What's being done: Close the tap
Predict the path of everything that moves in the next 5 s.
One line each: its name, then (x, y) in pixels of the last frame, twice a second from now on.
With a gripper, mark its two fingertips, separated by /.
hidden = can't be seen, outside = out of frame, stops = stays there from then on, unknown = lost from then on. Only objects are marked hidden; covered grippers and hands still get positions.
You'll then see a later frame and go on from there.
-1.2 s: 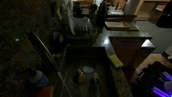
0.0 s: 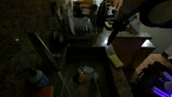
black robot gripper: (108, 45)/(109, 40) (95, 48)/(96, 43) (83, 51)/(84, 46) (73, 52)/(74, 47) (63, 53)/(64, 49) (56, 53)/(58, 48) (53, 52)/(55, 47) (52, 52)/(54, 48) stops

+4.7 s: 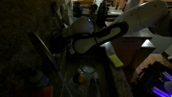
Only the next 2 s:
metal tap handle: (60, 51) (59, 51) (58, 51) (56, 50) (55, 50)

